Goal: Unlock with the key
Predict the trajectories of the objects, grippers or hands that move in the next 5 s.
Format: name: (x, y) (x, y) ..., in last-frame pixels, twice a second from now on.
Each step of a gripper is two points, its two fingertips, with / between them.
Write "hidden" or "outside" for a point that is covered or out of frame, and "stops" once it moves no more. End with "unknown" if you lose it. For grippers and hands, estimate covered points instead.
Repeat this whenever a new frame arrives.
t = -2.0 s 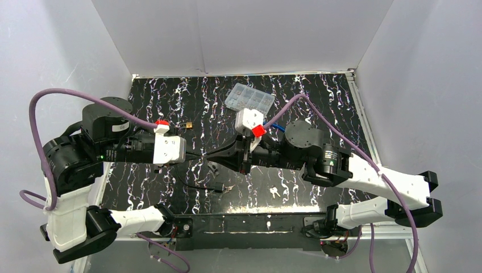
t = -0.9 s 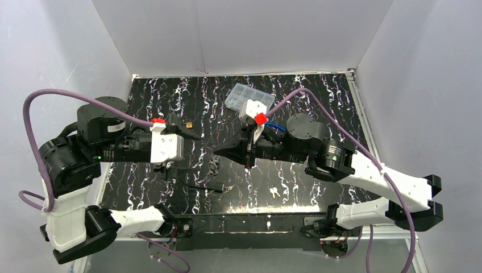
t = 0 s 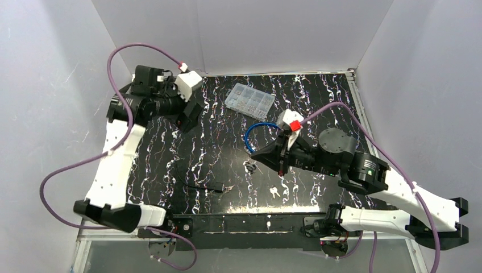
brass padlock: hidden (188, 126) (188, 126) (188, 126) (195, 133) (206, 151) (204, 159) (195, 160) (191, 166) (206, 153) (217, 168)
left gripper: (194, 125)/(185, 133) (189, 114)/(180, 113) (188, 125)/(182, 125) (186, 125)/(182, 126) (193, 133)/(190, 134) (203, 149)/(201, 150) (201, 153)/(199, 155) (190, 152)/(190, 154) (186, 156)/(185, 158) (203, 147)/(203, 149) (214, 167)/(212, 169)

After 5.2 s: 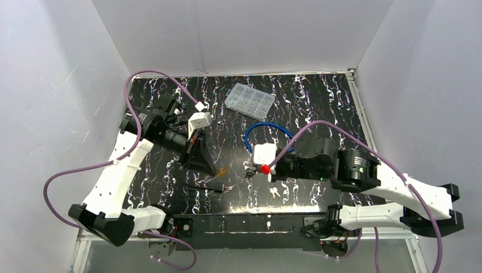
brass padlock: (220, 173) (218, 186) stops
key ring with dark keys: (250, 173) (251, 176) (248, 178) (243, 180) (241, 181) (240, 183) (239, 185) (238, 185) (236, 186) (238, 184) (247, 178)
left gripper: (217, 173)/(215, 175) (216, 186)/(214, 187) stops
right gripper: (252, 167)/(252, 169) (252, 167)/(251, 170) (248, 169)/(247, 171) (239, 171)/(239, 173) (237, 173)/(236, 176) (236, 177)/(235, 179) (235, 178)/(234, 180) (234, 178)/(233, 180) (231, 180)/(231, 182) (234, 175)/(233, 178) (243, 169)/(242, 171)

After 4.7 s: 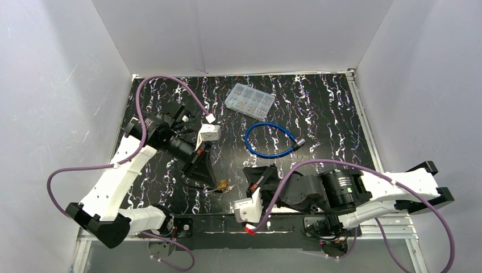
brass padlock: (221, 186) (222, 183) (223, 181) (223, 181) (224, 180) stops
key ring with dark keys: (248, 178) (247, 178) (242, 180) (240, 181) (239, 182) (241, 181) (249, 178) (249, 178) (245, 179) stops
left gripper: (217, 186)/(215, 187) (218, 184)/(216, 186) (219, 182)/(217, 184) (219, 182)/(217, 183) (220, 180)/(218, 182) (221, 179)/(218, 181) (220, 180)/(217, 182) (221, 177)/(219, 179) stops
right gripper: (243, 168)/(242, 170) (243, 169)/(242, 171) (238, 171)/(238, 173) (236, 172)/(235, 174) (234, 173)/(234, 176) (237, 172)/(236, 174) (245, 167)/(244, 169) (245, 167)/(244, 170) stops

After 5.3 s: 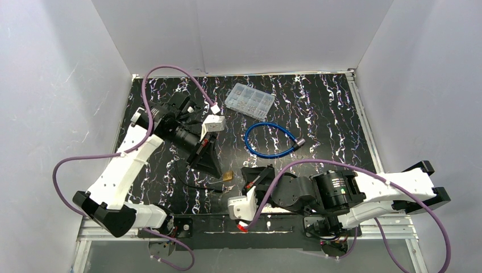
brass padlock: (225, 177) (228, 174) (229, 172) (228, 172) (228, 173) (227, 174) (227, 174) (227, 174) (228, 172) stops
left gripper: (221, 177)/(219, 179) (224, 174)/(221, 176) (225, 172)/(223, 174) (225, 173)/(222, 175) (224, 174)/(222, 175) (224, 174)/(221, 176) (224, 174)/(221, 176) (223, 174)/(221, 175) (224, 172)/(222, 173) stops

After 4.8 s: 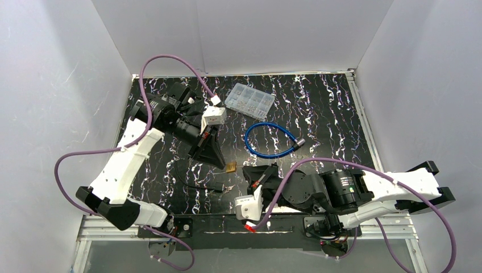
brass padlock: (229, 168) (229, 169) (229, 169) (230, 168) (230, 167) (230, 167) (232, 165) (222, 176) (212, 188) (211, 178) (211, 168)
key ring with dark keys: (247, 176) (247, 175) (248, 174) (247, 174) (246, 173) (246, 173) (248, 173) (266, 165) (285, 157) (271, 170) (258, 182)
left gripper: (225, 168)/(223, 170) (225, 169)/(223, 171) (225, 169)/(223, 171) (225, 168)/(223, 169) (226, 168)/(224, 169) (226, 167)/(224, 169) (227, 165)/(225, 166) (219, 175)/(217, 177) (211, 184)/(209, 188) (214, 154)/(214, 173) (217, 124)/(219, 159)
right gripper: (242, 167)/(242, 169) (243, 165)/(243, 167) (244, 164)/(243, 166) (243, 164)/(242, 166) (242, 164)/(241, 166) (241, 164)/(240, 166) (243, 162)/(242, 164) (263, 153)/(262, 155) (282, 144)/(282, 146) (270, 157)/(270, 160) (259, 171)/(259, 173)

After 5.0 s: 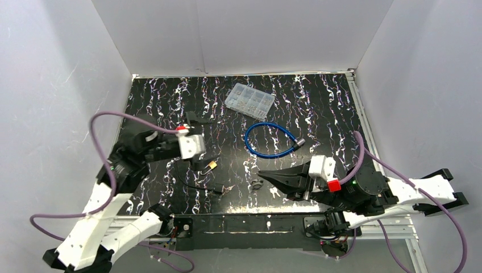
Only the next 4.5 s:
key ring with dark keys: (257, 183) (221, 197) (220, 195) (216, 189) (217, 182) (214, 181) (219, 180) (219, 181) (224, 178) (223, 178)
left gripper: (217, 121)/(219, 158) (229, 141)/(226, 170) (223, 159)/(218, 180) (222, 163)/(217, 182) (218, 170)/(216, 178) (218, 171)/(217, 174) (219, 170)/(218, 172) (219, 164)/(216, 176) (217, 167)/(216, 173) (217, 167)/(215, 172)
right gripper: (258, 172)/(258, 174) (232, 187)/(232, 189) (230, 183)/(230, 186) (225, 178)/(225, 180) (221, 170)/(221, 173) stops

